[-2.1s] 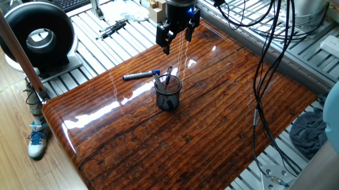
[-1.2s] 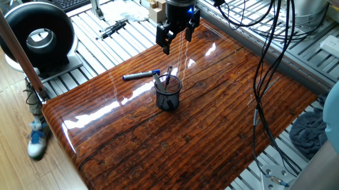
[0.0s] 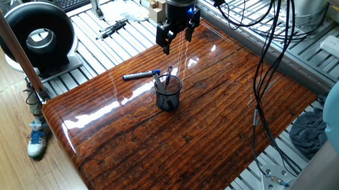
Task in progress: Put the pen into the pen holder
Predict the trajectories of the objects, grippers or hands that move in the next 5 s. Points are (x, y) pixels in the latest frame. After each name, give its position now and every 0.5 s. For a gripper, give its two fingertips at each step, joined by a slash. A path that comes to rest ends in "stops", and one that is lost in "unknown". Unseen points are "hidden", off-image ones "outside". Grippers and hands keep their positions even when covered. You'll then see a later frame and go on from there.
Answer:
gripper: (167, 52)/(187, 41) (177, 49)/(178, 49) (179, 47)/(179, 47) (178, 46)/(178, 45) (179, 46)/(179, 46) (180, 48)/(180, 47) (169, 44)/(169, 44) (168, 41)/(168, 41) (163, 42)/(163, 42) (154, 39)/(154, 39) (144, 42)/(145, 41)

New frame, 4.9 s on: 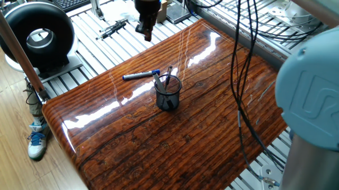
gripper: (147, 41)/(147, 40) (140, 46)/(141, 45) (149, 46)/(149, 45) (155, 45)/(155, 44) (147, 48)/(147, 46) (141, 54)/(141, 48) (132, 62)/(133, 56) (129, 68)/(130, 61) (130, 76)/(131, 69) (132, 81)/(133, 73) (131, 82)/(131, 75)

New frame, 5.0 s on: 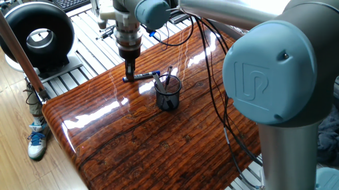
white marker with blue cap: (141, 76) (141, 75) (140, 75) (139, 65) (138, 57) (140, 51) (136, 50) (131, 46) (127, 42) (121, 42) (122, 46)
gripper: (130, 81)/(131, 75) (129, 80)/(130, 76) (128, 76)/(128, 76) (127, 65)/(127, 65) (126, 57)/(126, 56) (127, 52)/(128, 52) (124, 51)/(124, 51) (126, 47)/(126, 47) (115, 41)/(116, 41) (108, 38)/(108, 38) (110, 42)/(110, 42)

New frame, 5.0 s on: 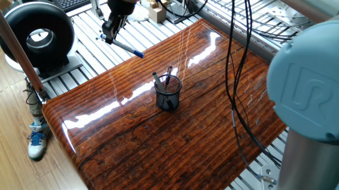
white marker with blue cap: (122, 46) (130, 46) (137, 46) (135, 43) (132, 41) (131, 39) (134, 43) (136, 48) (138, 55) (142, 58) (146, 60)
gripper: (110, 42)/(110, 41) (118, 43)/(118, 43) (125, 43)/(126, 42) (123, 39)/(124, 39) (118, 34)/(119, 34) (119, 34)/(120, 33) (122, 37)/(122, 36) (124, 42)/(124, 42) (126, 48)/(126, 47) (128, 50)/(128, 50) (132, 51)/(132, 50)

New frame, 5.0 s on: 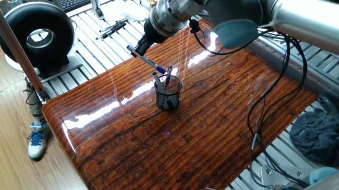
white marker with blue cap: (146, 60) (148, 57) (145, 54) (149, 62) (152, 69) (155, 74) (157, 74) stops
gripper: (132, 51)/(132, 50) (134, 46)/(134, 46) (134, 44)/(134, 44) (137, 52)/(137, 52) (143, 63)/(143, 63) (146, 67)/(146, 67) (147, 69)/(149, 68) (146, 70)/(152, 65) (145, 70)/(151, 65) (147, 68)/(149, 66) (147, 66)/(147, 66)

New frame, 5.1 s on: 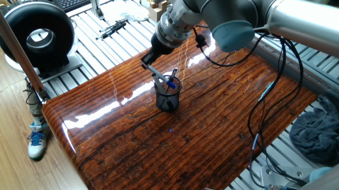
white marker with blue cap: (158, 74) (157, 73) (160, 72) (167, 75) (170, 78) (174, 82) (185, 89) (189, 91) (188, 90) (188, 90) (191, 89)
gripper: (146, 66)/(146, 66) (141, 62)/(141, 62) (147, 66)/(148, 65) (154, 66)/(154, 66) (156, 67)/(156, 67) (163, 79)/(163, 78) (172, 87)/(173, 87) (177, 89)/(178, 89) (177, 88)/(177, 88) (177, 88)/(178, 88) (180, 88)/(181, 88)

